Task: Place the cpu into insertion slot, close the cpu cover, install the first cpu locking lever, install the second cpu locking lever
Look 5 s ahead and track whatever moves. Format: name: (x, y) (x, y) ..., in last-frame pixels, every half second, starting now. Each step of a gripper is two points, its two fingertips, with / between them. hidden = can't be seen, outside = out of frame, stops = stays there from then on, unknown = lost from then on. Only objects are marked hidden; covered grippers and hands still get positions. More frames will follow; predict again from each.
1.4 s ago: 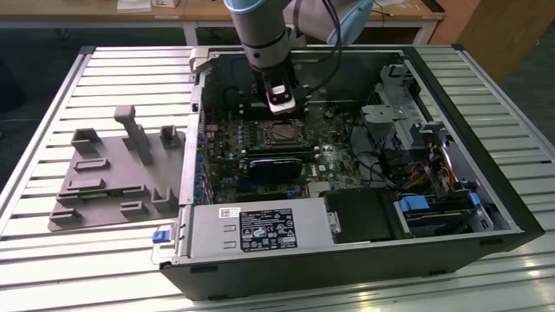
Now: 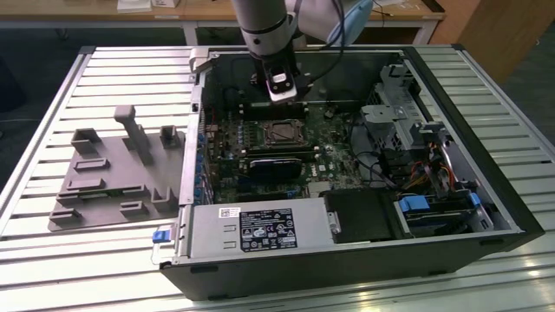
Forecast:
gripper: (287, 113)/(287, 113) (287, 111)/(287, 111) (287, 112)/(287, 112) (287, 117)/(287, 117) (286, 120)/(286, 120) (285, 122)/(285, 122) (285, 126)/(285, 126) stops

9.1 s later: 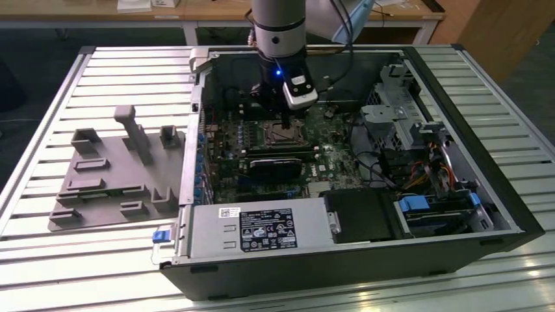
gripper: (286, 128)/(286, 128) (287, 131)/(287, 131) (287, 133)/(287, 133) (287, 134)/(287, 134) (287, 132)/(287, 132) (288, 133)/(288, 133) (288, 136)/(288, 136) (289, 139)/(289, 139) (286, 141)/(286, 141) (283, 143)/(283, 143) (281, 145)/(281, 145)

